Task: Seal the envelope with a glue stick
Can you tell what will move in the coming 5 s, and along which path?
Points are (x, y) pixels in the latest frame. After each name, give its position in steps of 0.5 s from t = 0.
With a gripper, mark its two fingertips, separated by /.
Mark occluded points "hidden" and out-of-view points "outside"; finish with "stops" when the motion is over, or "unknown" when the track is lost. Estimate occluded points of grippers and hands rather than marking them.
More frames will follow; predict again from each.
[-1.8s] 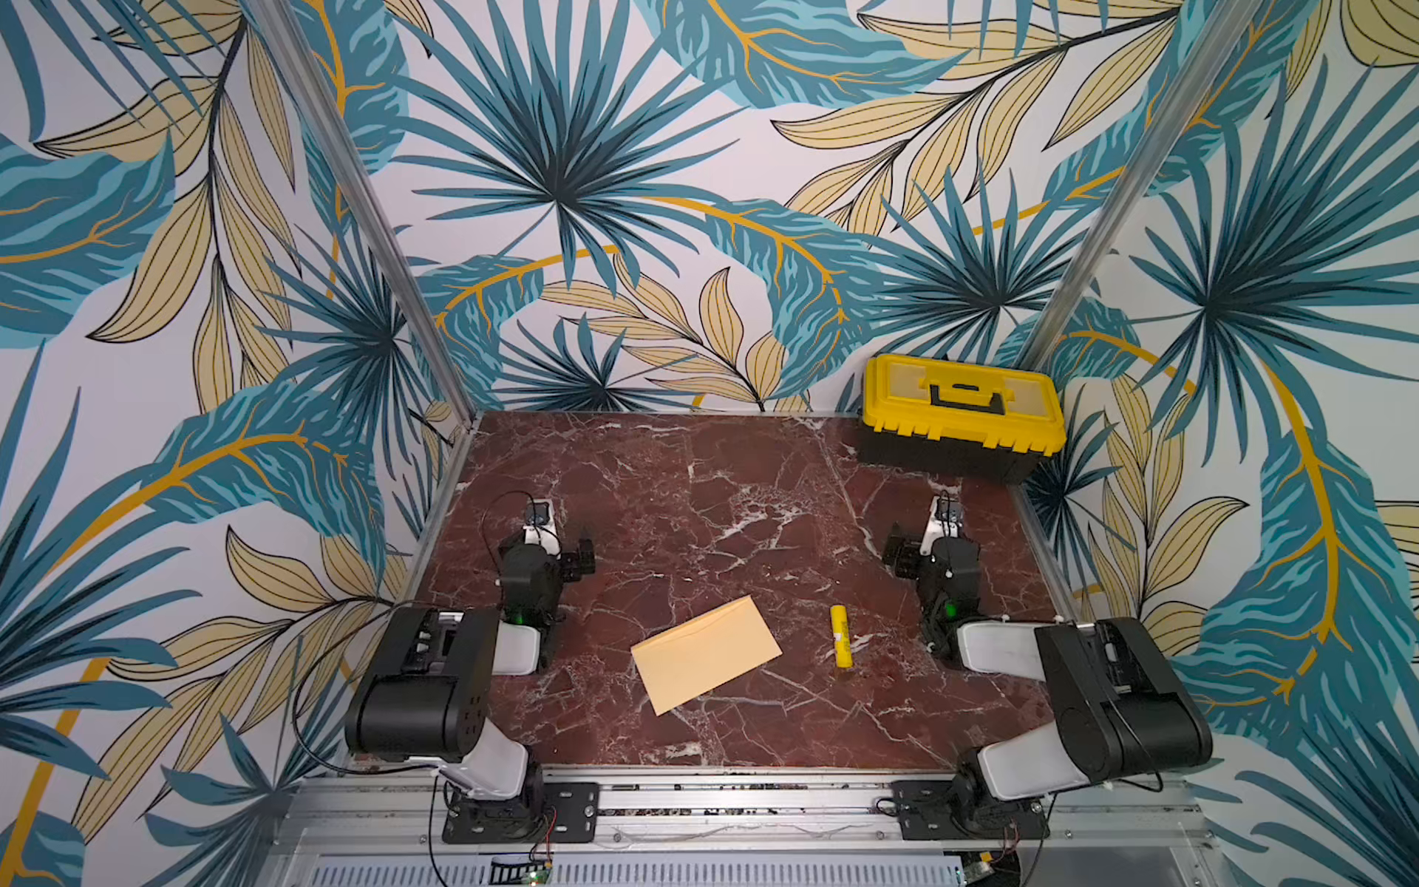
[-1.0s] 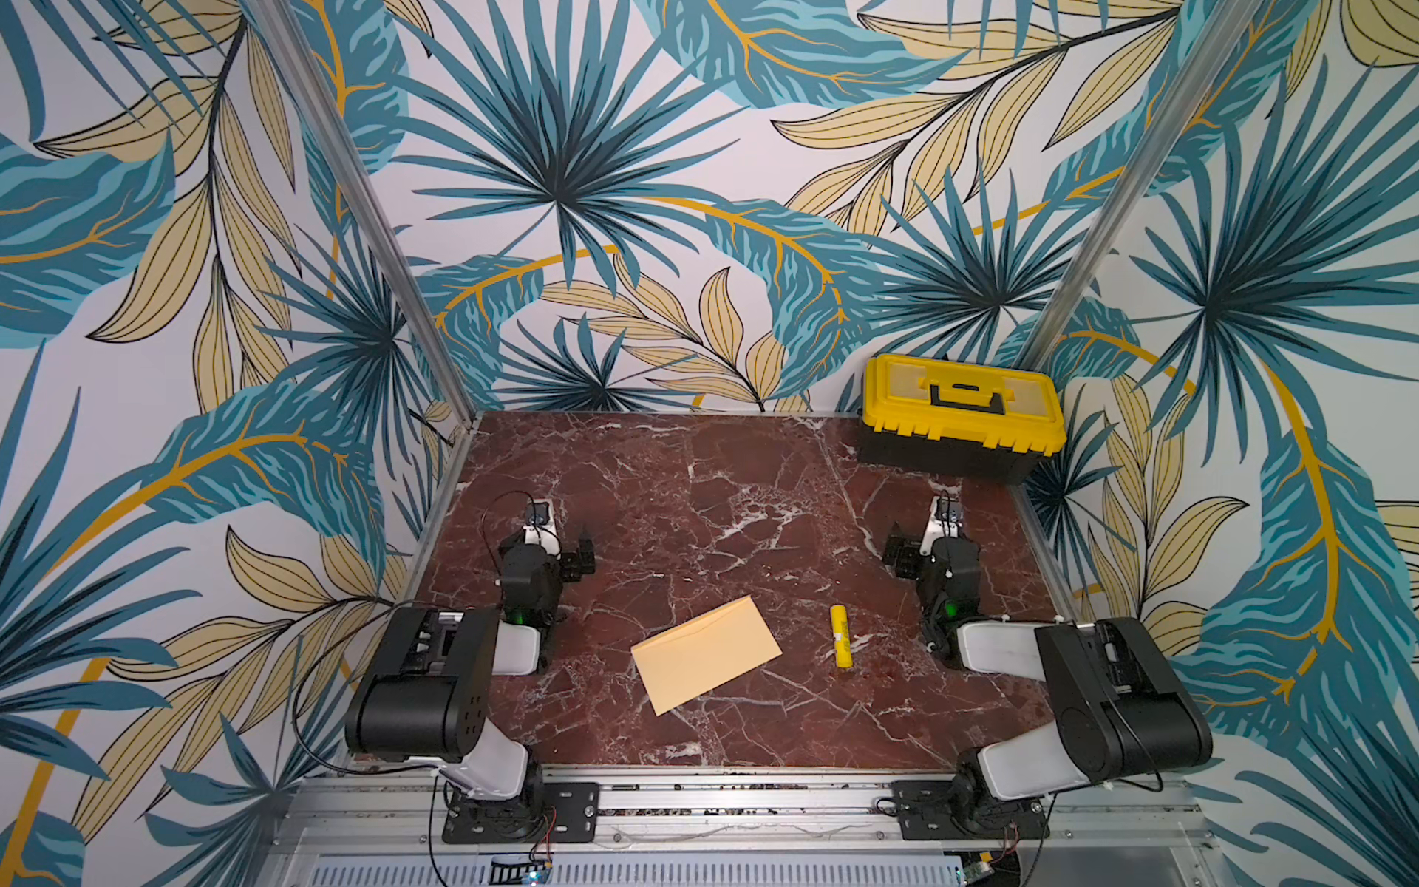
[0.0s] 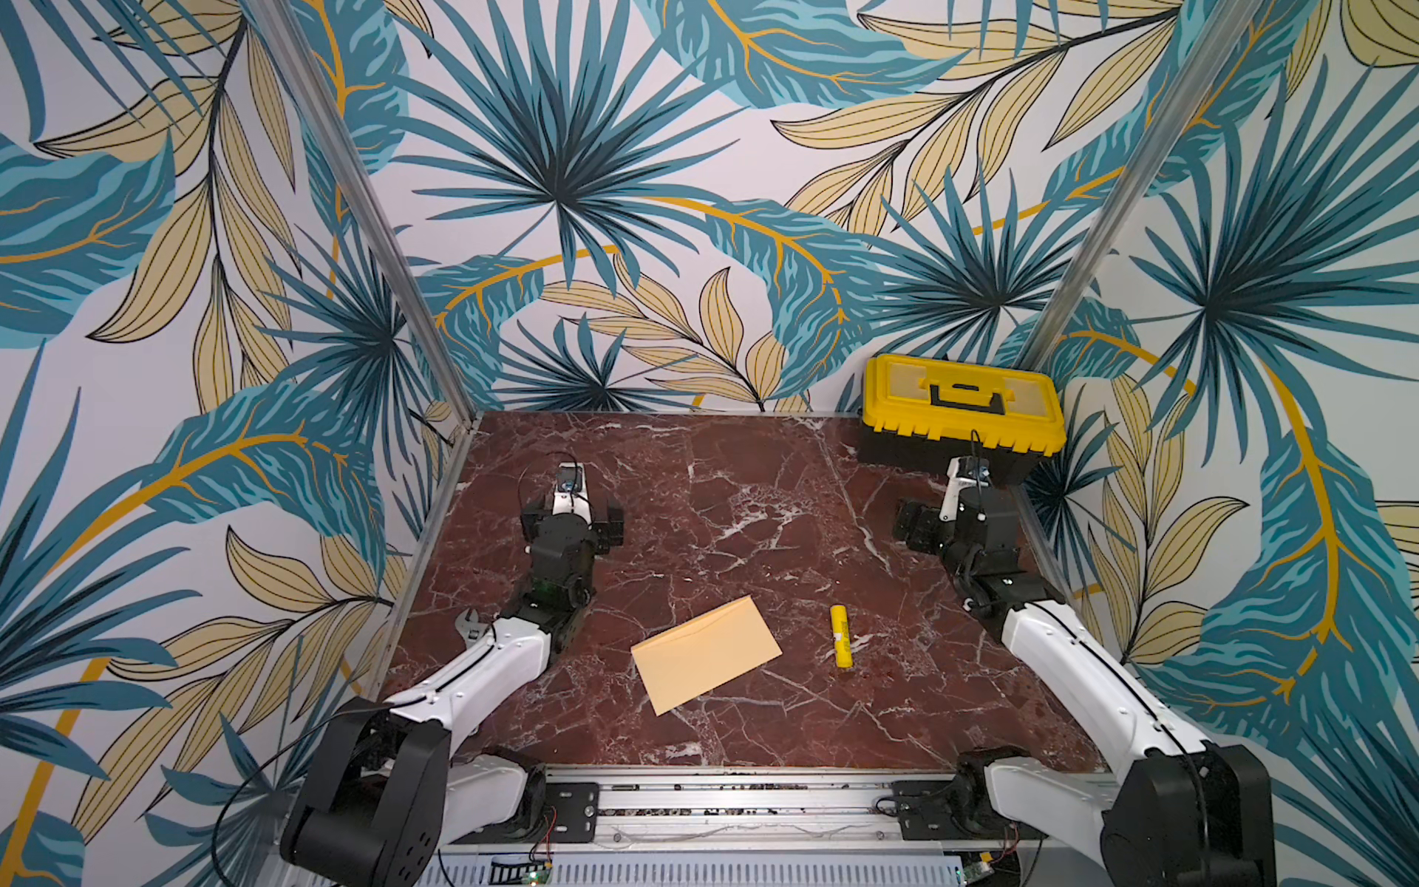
yellow glue stick: (840, 639) (840, 639) (840, 639) (840, 639) (840, 639) (833, 628) (795, 584) (765, 575) (755, 572) stops
yellow glue cap: (838, 614) (838, 614) (838, 614) hidden hidden hidden (790, 556) (757, 542) (746, 537) stops
left gripper: (525, 514)/(619, 514) (530, 528)/(621, 528) (534, 539)/(623, 539) (534, 539)/(624, 539) (535, 539)/(626, 539) (553, 532)/(636, 534) (639, 502)/(684, 511) (718, 513)/(736, 543) (746, 523)/(752, 553) stops
right gripper: (900, 508)/(998, 514) (881, 558)/(951, 550) (858, 604)/(907, 587) (830, 626)/(877, 622) (826, 639)/(863, 637) (824, 631)/(845, 627) (788, 590)/(801, 577) (756, 583)/(768, 570) (744, 581)/(757, 568) stops

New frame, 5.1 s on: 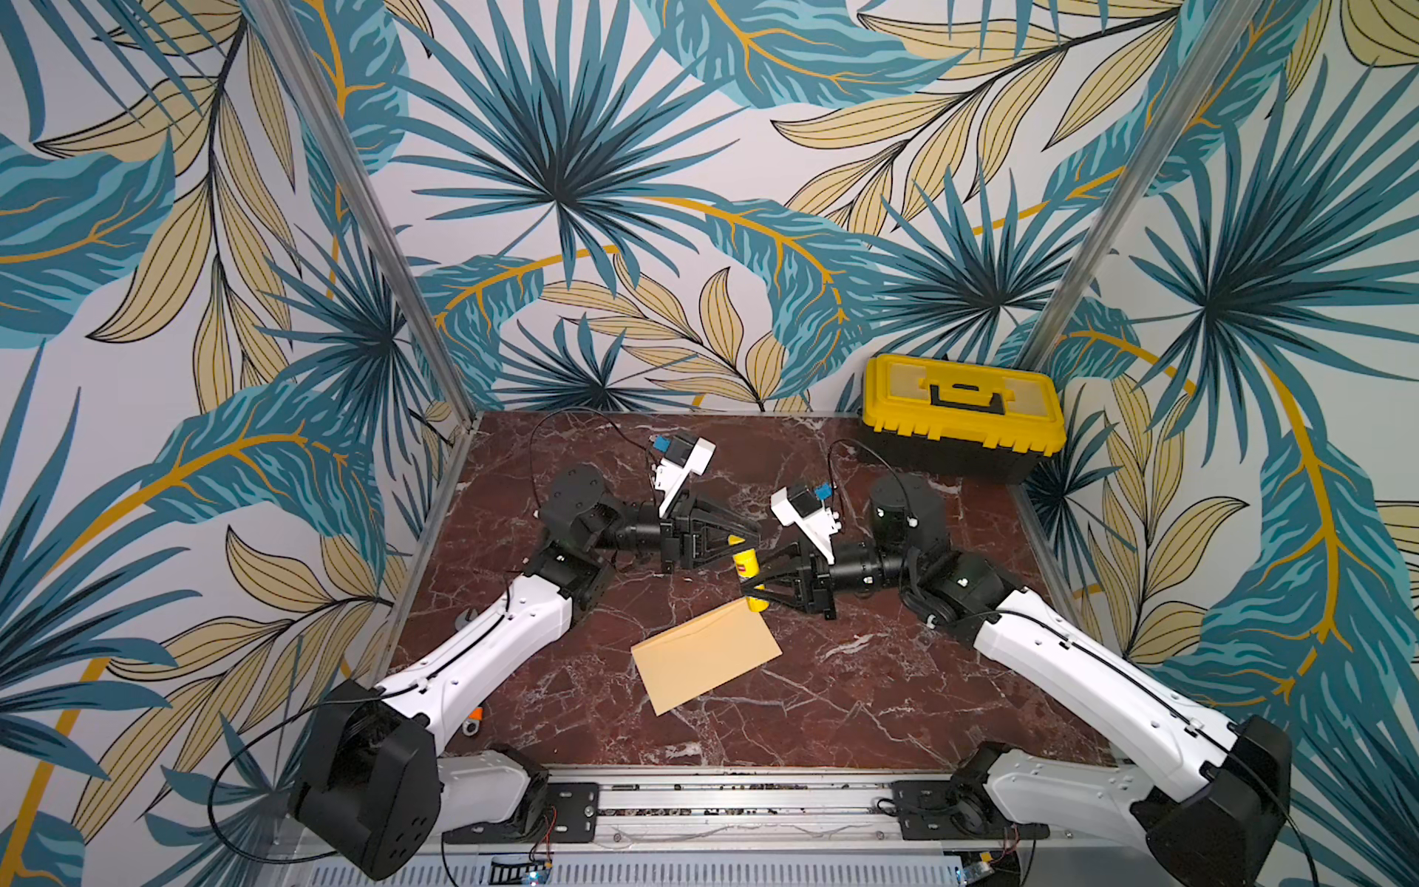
yellow glue stick: (749, 577) (749, 577) (749, 586) (756, 610) (766, 620) (797, 579) (860, 543) (881, 540) stops
yellow glue cap: (738, 543) (738, 543) (740, 553) (730, 536) (717, 520) (735, 529) hidden hidden hidden hidden hidden
left gripper: (752, 532)/(756, 546) (752, 532)/(756, 546) (756, 540)/(760, 553) (744, 521)/(747, 536) (731, 505)/(734, 519) (747, 514)/(753, 526) (796, 544)/(804, 553) (814, 577)/(825, 585) (815, 587)/(826, 597) stops
right gripper: (741, 585)/(754, 572) (741, 588)/(754, 574) (741, 597)/(754, 584) (747, 620)/(760, 608) (756, 629)/(769, 618) (787, 589)/(800, 578) (849, 553)/(866, 543) (870, 547)/(888, 538) stops

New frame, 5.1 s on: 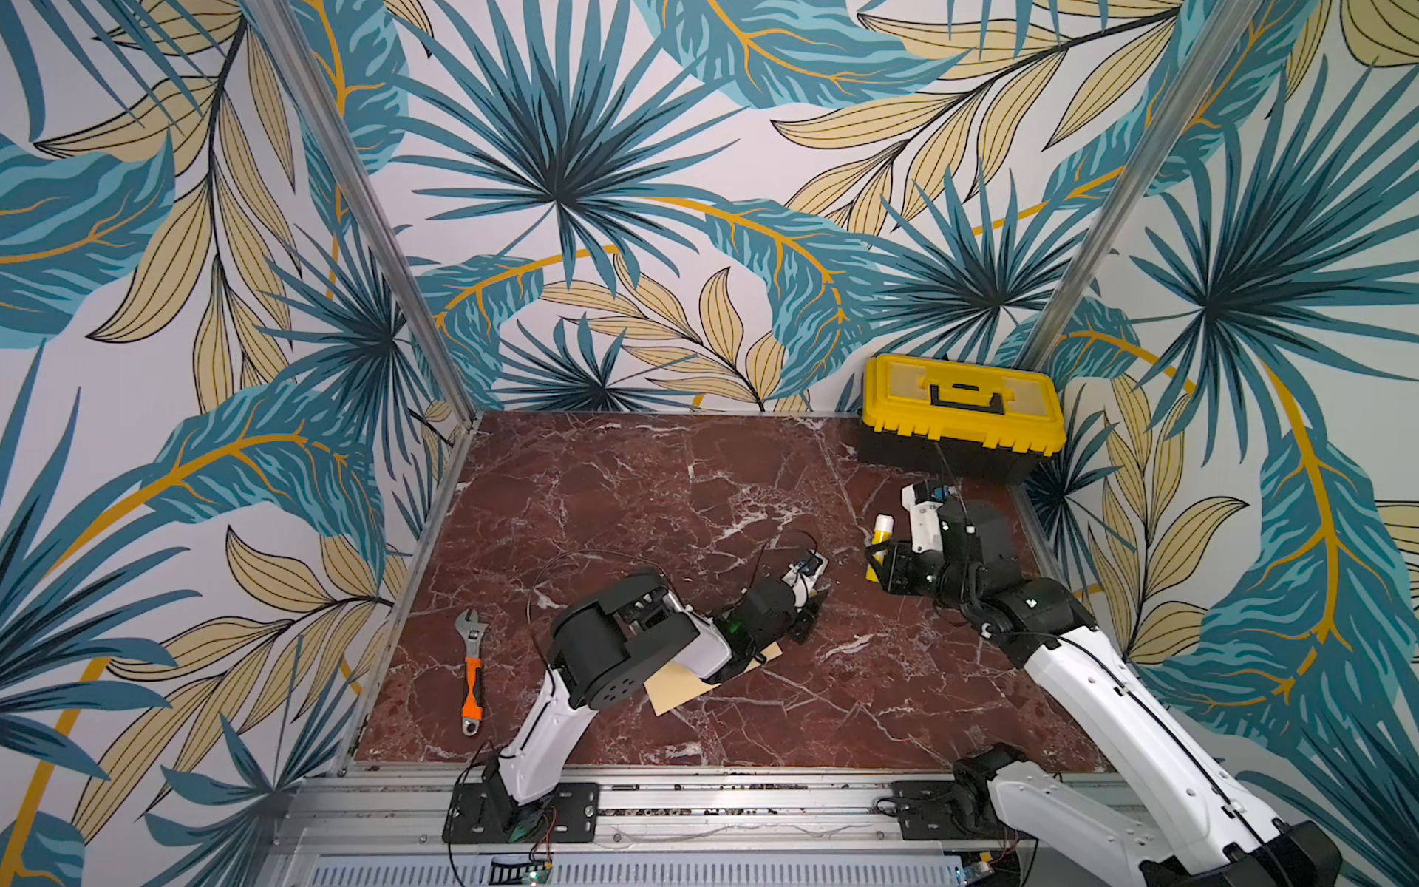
yellow glue stick: (878, 548) (856, 543) (834, 530) (834, 519) (834, 521) (834, 521) (835, 526) (838, 533) (836, 505) (822, 489) (817, 489)
left gripper: (805, 583)/(829, 599) (807, 552)/(831, 570) (807, 523)/(825, 548) (823, 537)/(836, 577) (829, 532)/(845, 565) (831, 532)/(846, 567) (831, 537)/(847, 572) (831, 546)/(847, 580) (839, 530)/(852, 549) (815, 517)/(828, 531) (805, 517)/(820, 540)
right gripper: (867, 554)/(885, 546) (845, 551)/(862, 540) (825, 541)/(838, 526) (823, 530)/(838, 514) (823, 532)/(838, 517) (821, 532)/(838, 517) (822, 539)/(840, 521) (824, 550)/(844, 529) (825, 523)/(843, 504) (810, 504)/(831, 491) (803, 501)/(826, 488)

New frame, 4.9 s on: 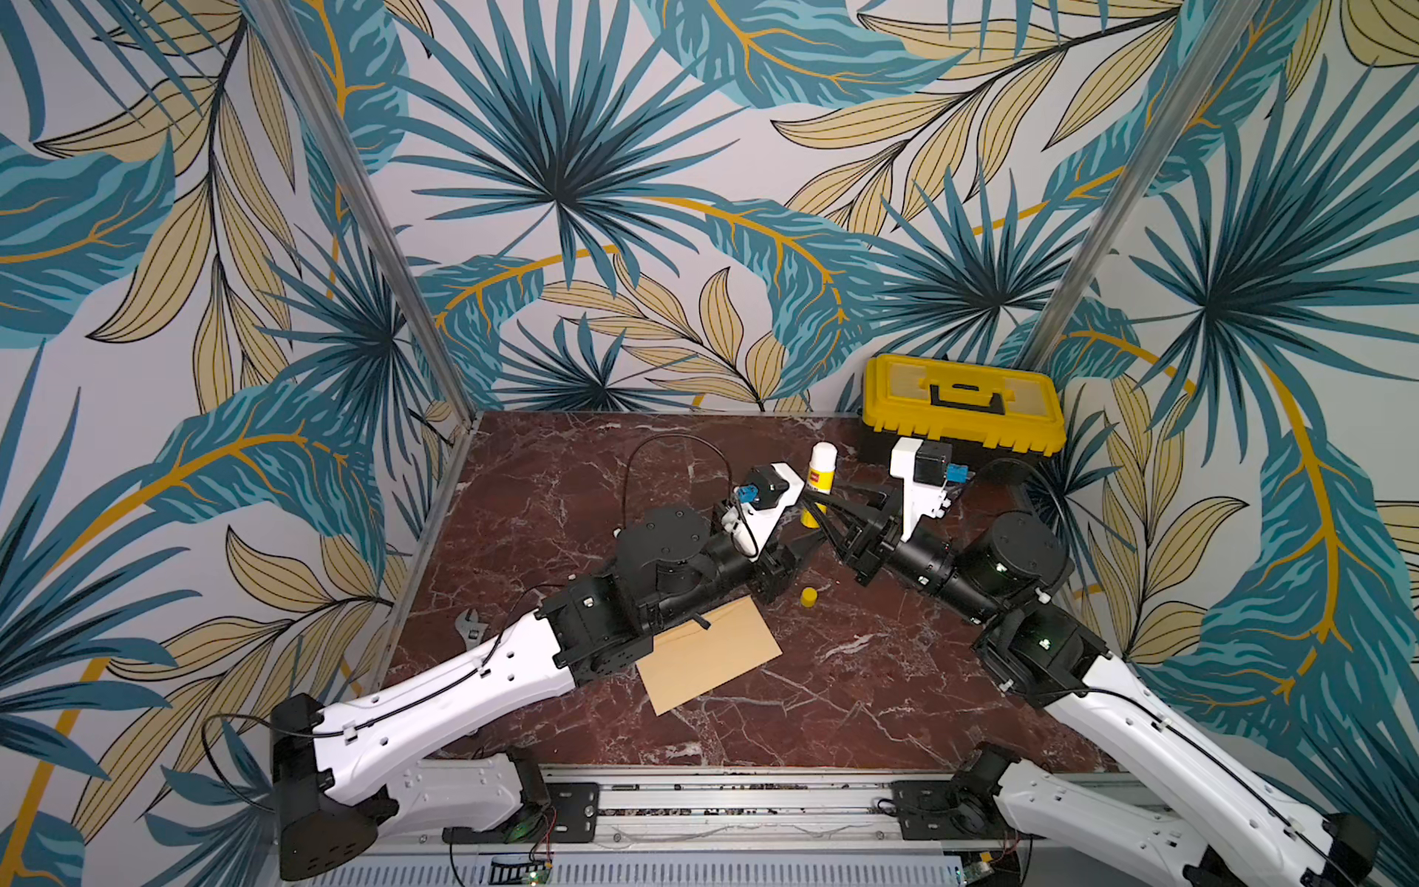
yellow glue stick: (816, 486) (824, 509) (836, 516) (828, 522) (825, 524) (825, 521) (815, 492) (798, 463) (797, 468) (803, 497) (796, 541)
left gripper: (807, 517)/(823, 534) (795, 523)/(805, 579) (811, 541)/(810, 593) (808, 538)/(815, 589) (812, 538)/(819, 579) (815, 537)/(824, 567) (808, 512)/(817, 533) (790, 490)/(801, 507) (775, 480)/(801, 511) (772, 485)/(800, 534) (792, 514)/(805, 561)
right gripper: (803, 497)/(825, 486) (808, 526)/(831, 507) (823, 536)/(845, 512) (815, 542)/(837, 516) (813, 543)/(834, 517) (812, 539)/(832, 515) (802, 510)/(822, 493) (785, 477)/(807, 467) (783, 480)/(806, 470) (788, 510)/(809, 497) (787, 561)/(803, 541)

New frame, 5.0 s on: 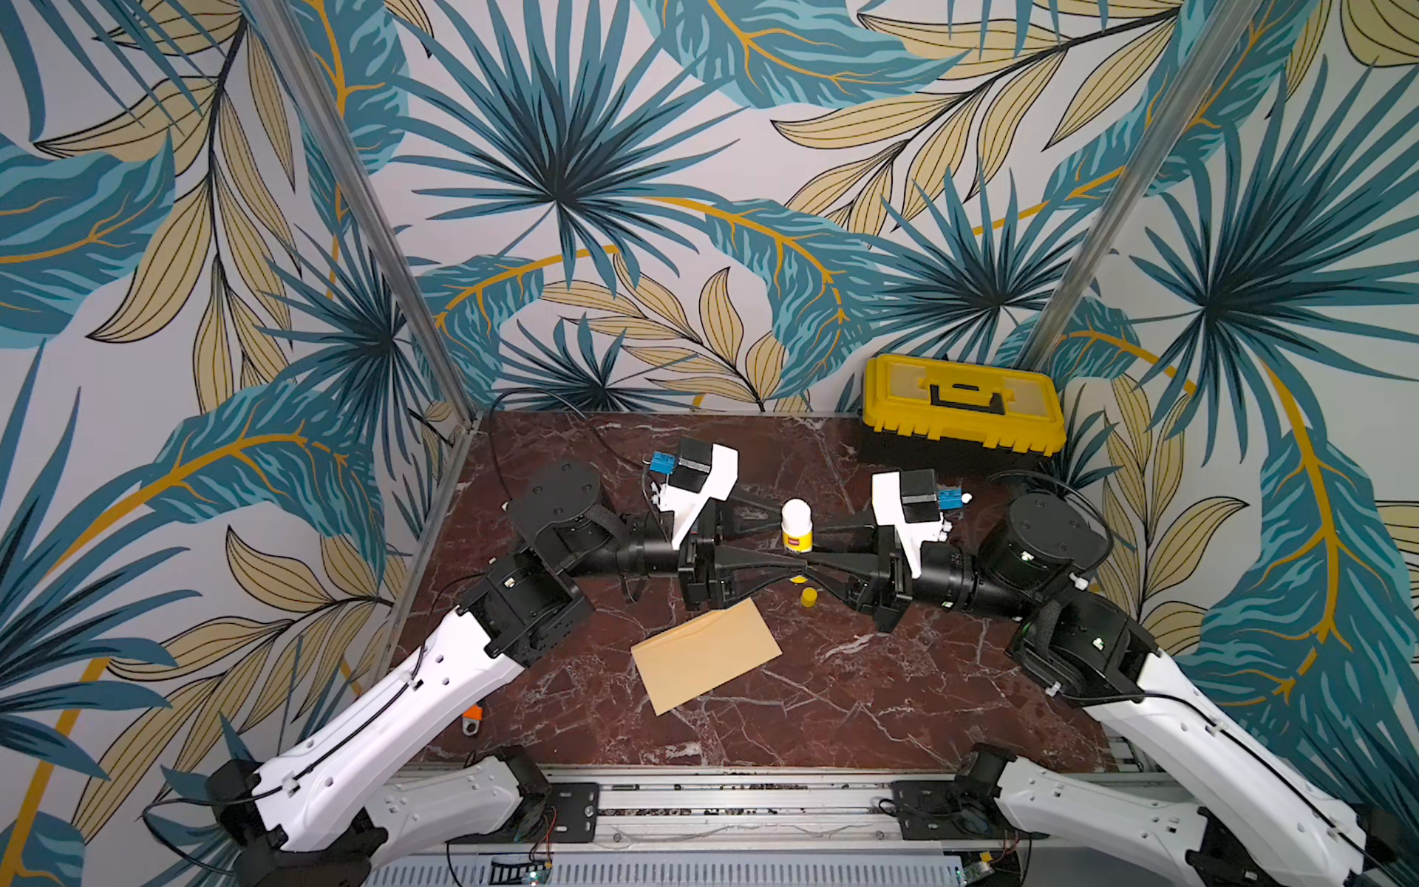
yellow glue stick: (796, 541) (794, 550) (796, 517) (762, 469) (738, 453) (728, 445) (727, 443) (727, 443) (727, 443) (729, 441) (784, 432)
left gripper: (792, 514)/(805, 561) (800, 532)/(807, 554) (800, 508)/(809, 523) (748, 452)/(765, 469) (719, 437)/(735, 452) (709, 431)/(725, 443) (709, 430)/(725, 441) (709, 430)/(725, 441) (708, 430)/(725, 442) (689, 423)/(723, 451) (681, 443)/(720, 469)
right gripper: (787, 561)/(803, 541) (783, 572)/(803, 541) (780, 563)/(807, 510) (783, 505)/(801, 455) (749, 471)/(757, 421) (734, 453)/(743, 421) (732, 450)/(744, 432) (732, 450)/(745, 435) (731, 448)/(745, 434) (733, 447)/(746, 432) (781, 436)/(799, 422)

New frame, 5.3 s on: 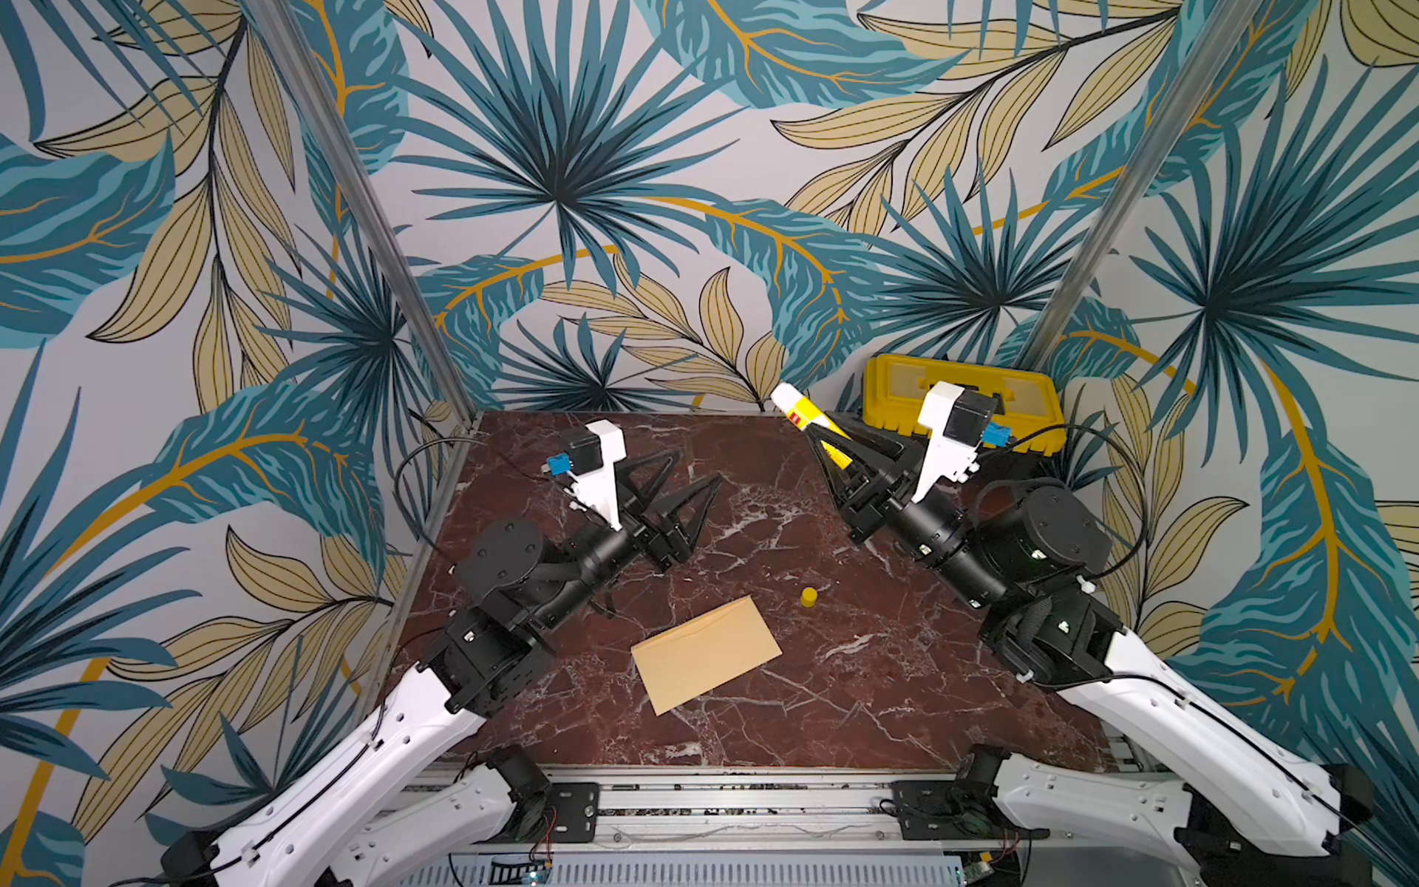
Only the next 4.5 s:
yellow glue stick: (814, 428) (837, 474) (858, 486) (851, 490) (807, 514) hidden (749, 605) (738, 612) (727, 614) (721, 616)
left gripper: (676, 455)/(718, 479) (684, 561)/(721, 571) (682, 611)/(709, 616) (683, 622)/(702, 631) (692, 623)/(705, 632) stops
right gripper: (807, 430)/(827, 417) (829, 477)/(848, 466) (849, 490)/(869, 479) (843, 494)/(862, 483) (801, 519)/(818, 506) (761, 563)/(779, 553) (741, 602)/(762, 597) (727, 614)/(749, 610) (716, 616)/(738, 613) (710, 618)/(732, 616)

